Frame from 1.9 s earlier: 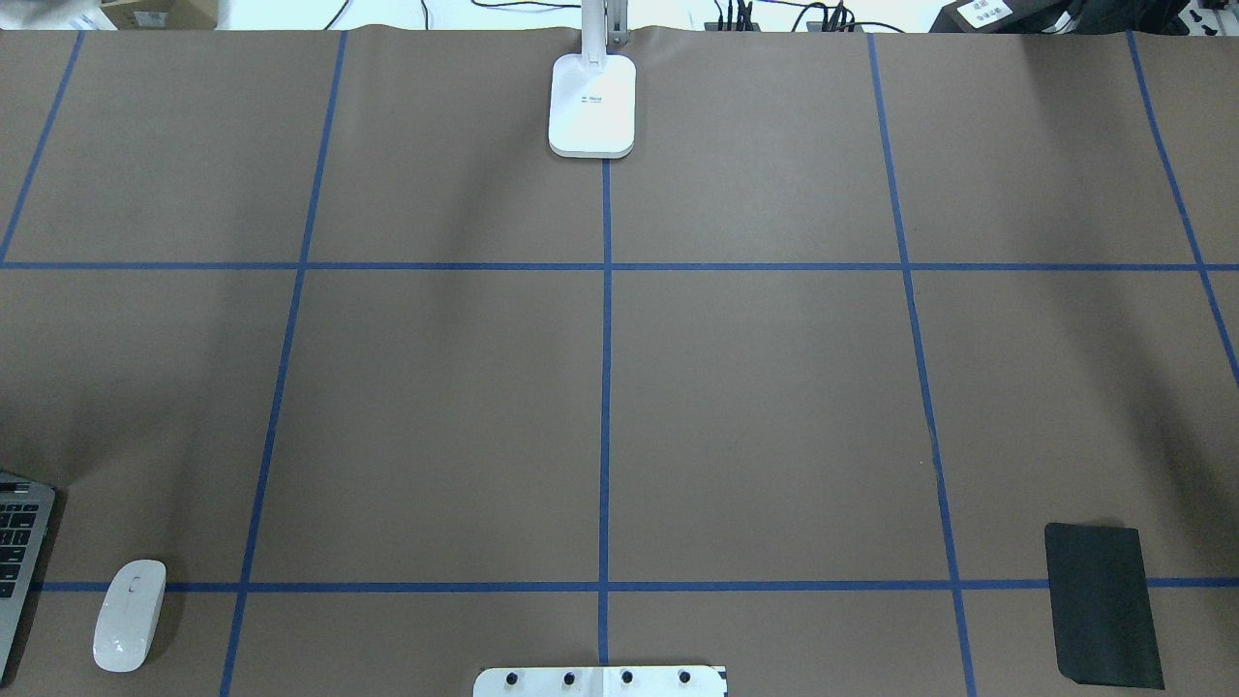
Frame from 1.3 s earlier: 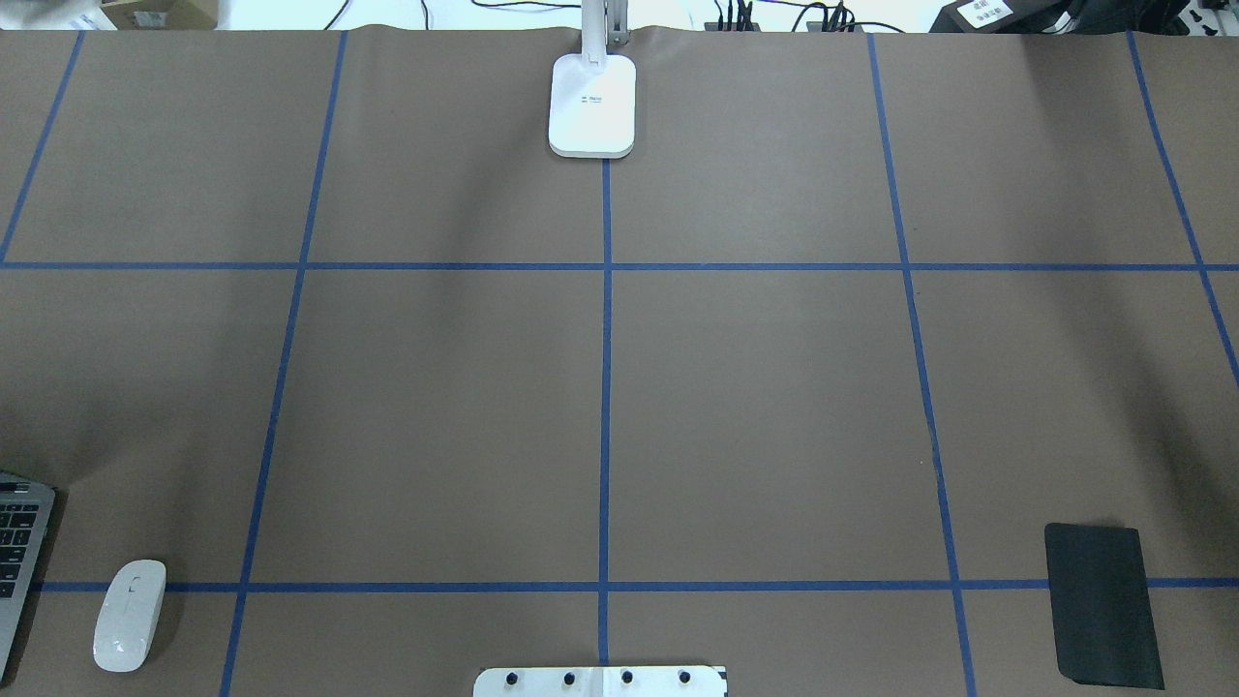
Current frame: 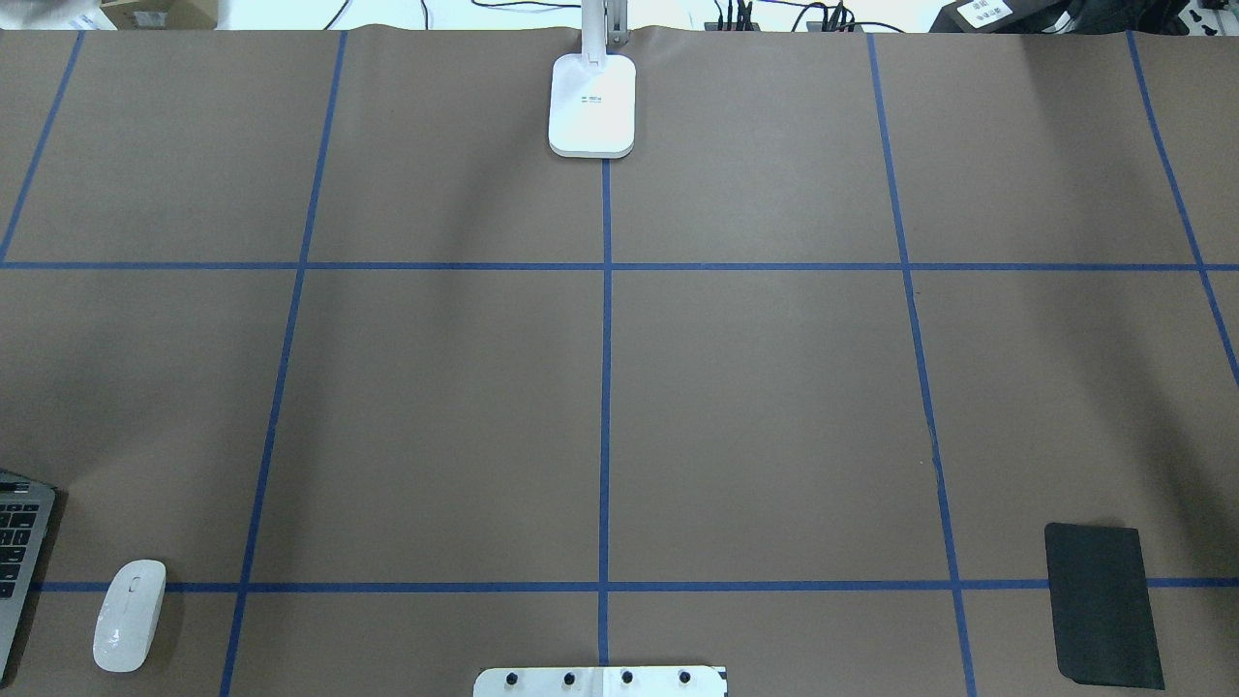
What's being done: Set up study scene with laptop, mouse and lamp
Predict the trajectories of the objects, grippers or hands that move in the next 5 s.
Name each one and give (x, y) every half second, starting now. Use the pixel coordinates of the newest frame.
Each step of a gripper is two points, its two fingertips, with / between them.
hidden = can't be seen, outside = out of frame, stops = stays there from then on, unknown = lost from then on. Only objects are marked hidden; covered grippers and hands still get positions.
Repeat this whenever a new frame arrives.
grey laptop: (19, 558) (19, 558) (19, 558) (19, 558) (19, 558) (20, 548) (21, 538) (34, 503) (52, 441) (99, 341) (214, 252)
robot's left gripper: outside outside outside outside outside outside outside outside outside outside (74, 111)/(75, 107)

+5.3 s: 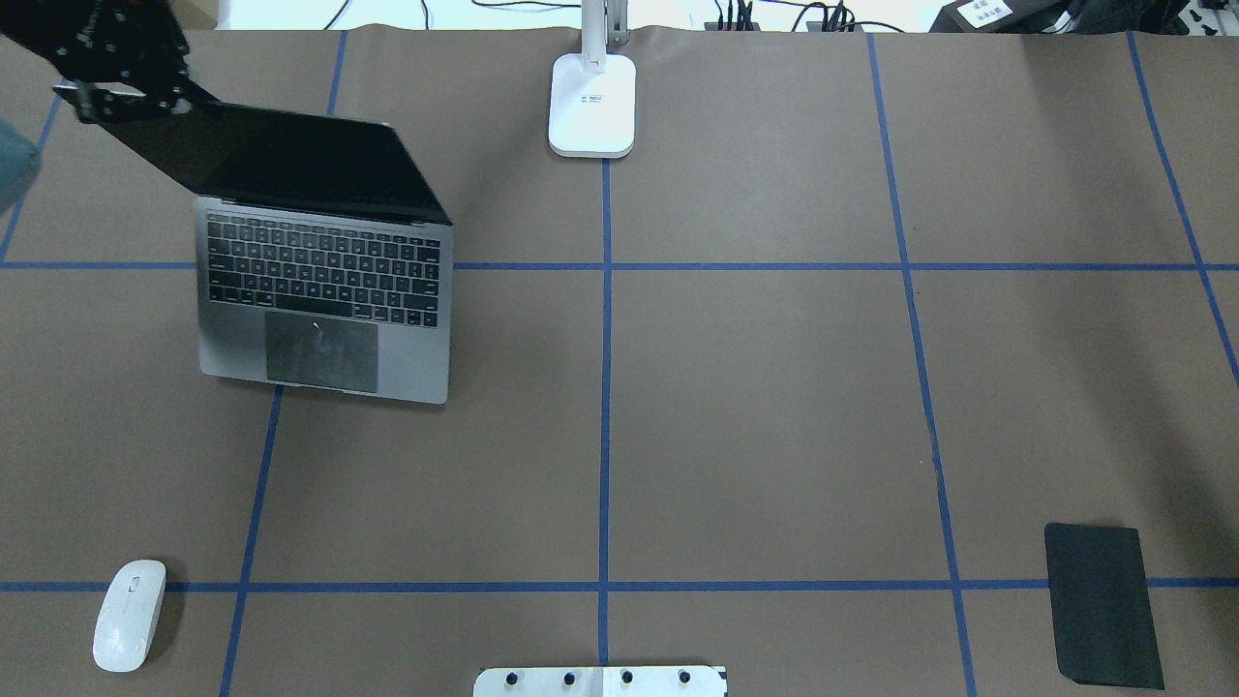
grey laptop: (304, 246) (453, 212) (520, 200) (560, 193) stops
robot's left gripper: (228, 113)/(229, 109) (405, 84)/(405, 80) (512, 93)/(511, 89) (539, 83)/(539, 79) (527, 89)/(528, 85) (441, 168)/(464, 101) (315, 243)/(367, 170) (148, 269)/(220, 223) (57, 250)/(135, 224) outside/(73, 252) outside/(54, 257)
robot's right gripper: outside outside outside outside outside outside outside outside outside (1197, 526)/outside (1122, 573)/(1183, 576)

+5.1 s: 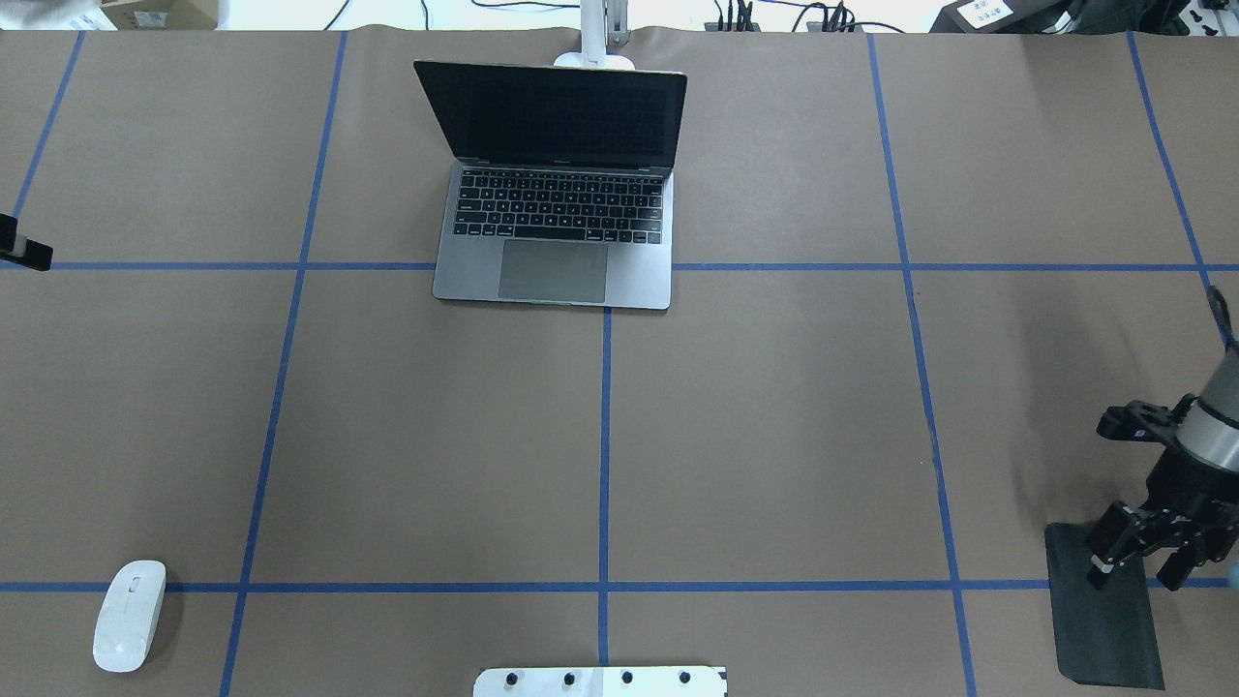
black mouse pad: (1102, 604) (1102, 604) (1102, 604) (1100, 602) (1073, 525) (1023, 370) (971, 251) (899, 220) (831, 206) (792, 189) (755, 259)
robot's left gripper: outside/(47, 260) outside/(32, 255) outside/(23, 250) outside/(9, 246) outside outside outside outside outside stops
robot's right gripper: (1105, 581)/(1169, 582) (1097, 611)/(1167, 602) (1119, 630)/(1179, 619) (1145, 634)/(1149, 634) (1142, 597)/(1143, 597) (1081, 420)/(1083, 420) (994, 287)/(995, 287) (921, 247)/(922, 247) (843, 245)/(844, 245) (804, 221)/(807, 221) (787, 216)/(827, 219)

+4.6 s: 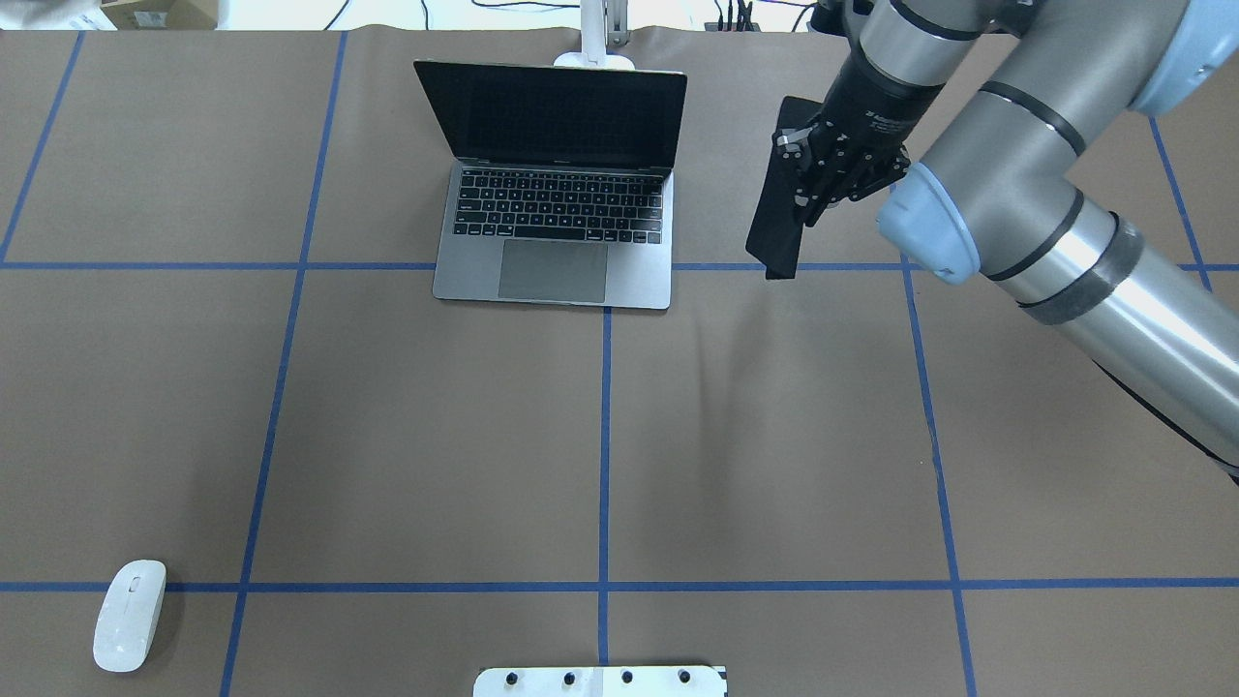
black mouse pad: (786, 186) (748, 276) stops
white computer mouse: (130, 616) (130, 616) (130, 616) (130, 616) (130, 616) (130, 616) (130, 616) (129, 616) (124, 616) (119, 616) (185, 562)
robot's left gripper: outside outside outside outside outside/(69, 381) (65, 484)/(148, 475) (101, 559)/(184, 555) (85, 597)/(169, 599) (75, 606)/(158, 614) (88, 608)/(149, 614) (99, 608)/(151, 613)
robot's right gripper: (797, 217)/(802, 218) (790, 219)/(837, 222) (852, 238)/(929, 237) (1008, 246)/(1084, 231) (1100, 256)/(1174, 227) (1123, 271)/(1192, 236) (1131, 274)/(1200, 238) (1138, 270)/(1208, 234) (1148, 264)/(1218, 228) (1154, 261)/(1226, 224) (1157, 259)/(1229, 222)

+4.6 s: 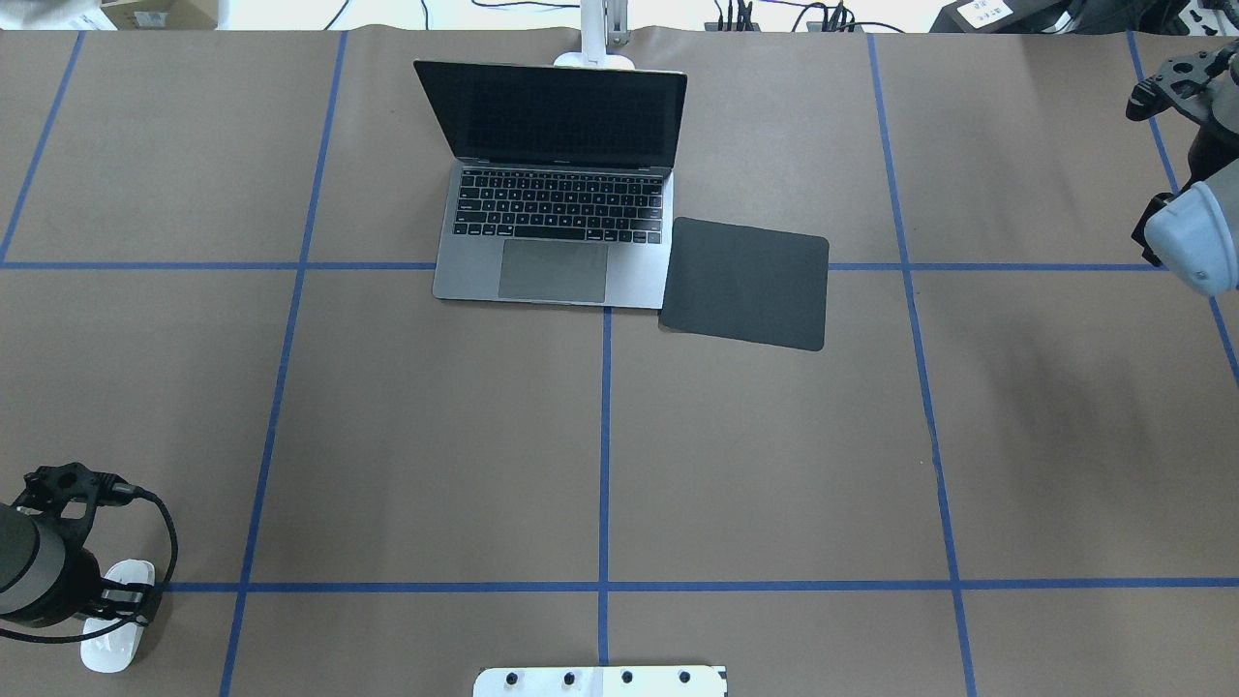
white computer mouse: (118, 616) (200, 550) (282, 485) (375, 414) (495, 330) (596, 284) (672, 292) (716, 301) (729, 310) (743, 320) (745, 321)
robot's left gripper: (92, 609)/(147, 614) (102, 607)/(154, 613) (161, 543)/(211, 547) (362, 401)/(411, 403) (482, 313)/(531, 314) (579, 271)/(627, 268) (668, 287)/(714, 283) (708, 305)/(753, 302) (716, 303)/(782, 299) (630, 260)/(701, 252) (432, 210)/(503, 202)
robot's right gripper: (1155, 260)/(1226, 223) (1158, 258)/(1230, 221) (1162, 253)/(1234, 217) (1150, 250)/(1222, 221) (1147, 241)/(1218, 219) (1143, 238)/(1213, 218) (1143, 239)/(1213, 220) (1161, 257)/(1230, 238) (1158, 255)/(1227, 237) (1166, 249)/(1236, 229) (1190, 219)/outside

